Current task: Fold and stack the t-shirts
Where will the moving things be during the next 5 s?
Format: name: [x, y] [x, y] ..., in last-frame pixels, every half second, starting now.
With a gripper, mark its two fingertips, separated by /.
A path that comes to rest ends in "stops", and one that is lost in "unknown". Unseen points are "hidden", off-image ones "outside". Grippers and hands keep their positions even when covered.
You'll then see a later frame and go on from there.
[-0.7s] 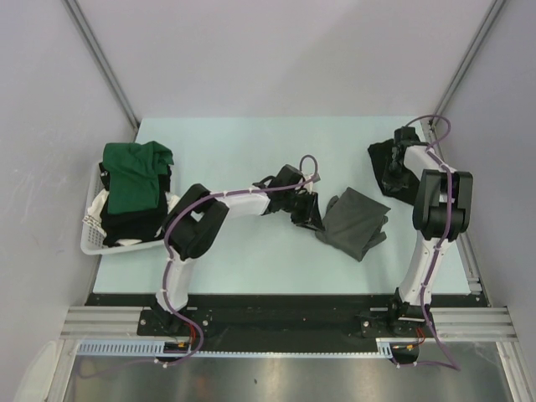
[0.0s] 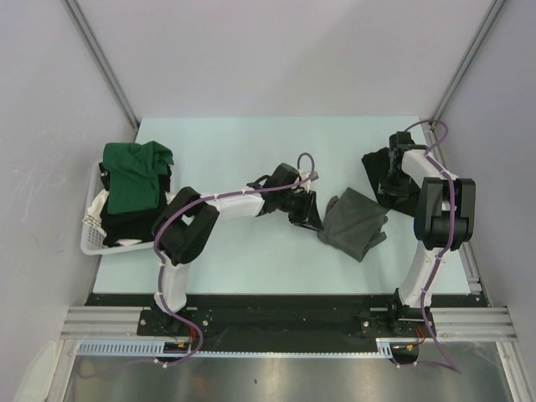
gray t-shirt: [353, 224] [353, 224] [353, 224] [354, 224] [354, 225] [350, 226] [346, 228] [344, 228] stops
robot's left gripper: [320, 230]/[323, 229] [320, 232]/[327, 232] [310, 230]/[321, 230] [311, 231]/[322, 232] [325, 238]/[329, 238] [324, 242]/[324, 242] [316, 240]/[316, 240] [313, 238]/[313, 238] stops
robot's right gripper: [384, 200]/[396, 202] [394, 165]/[424, 172] [401, 156]/[431, 164] [399, 158]/[429, 165] [401, 169]/[430, 177] [382, 184]/[408, 195] [368, 201]/[393, 212] [364, 213]/[390, 224] [363, 217]/[386, 227] [353, 224]/[376, 231] [358, 224]/[364, 226]

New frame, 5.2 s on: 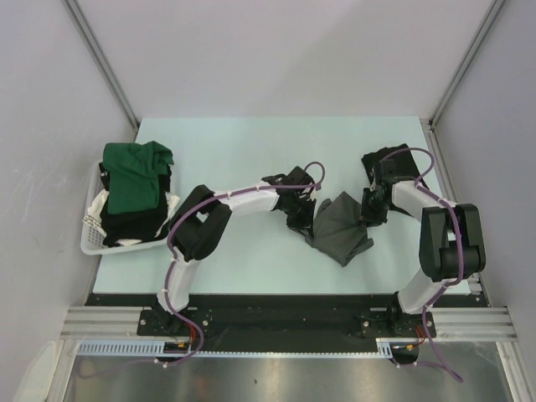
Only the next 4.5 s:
gray t-shirt: [340, 229] [350, 217] [369, 197] [387, 167] [396, 169] stops
robot's left gripper: [312, 237]/[312, 237] [326, 215]/[326, 215] [351, 189]/[351, 189] [364, 171]/[364, 171] [368, 172]/[368, 172] [372, 175]/[372, 175] [368, 186]/[368, 186] [357, 191]/[374, 187] [348, 194]/[366, 192] [322, 164]/[344, 171]
robot's right gripper: [359, 224]/[363, 226] [367, 216]/[371, 217] [383, 193]/[383, 193] [407, 159]/[407, 159] [420, 161]/[420, 161] [419, 167]/[419, 167] [413, 173]/[413, 173] [411, 167]/[436, 177] [412, 138]/[438, 148] [361, 143]/[390, 147]

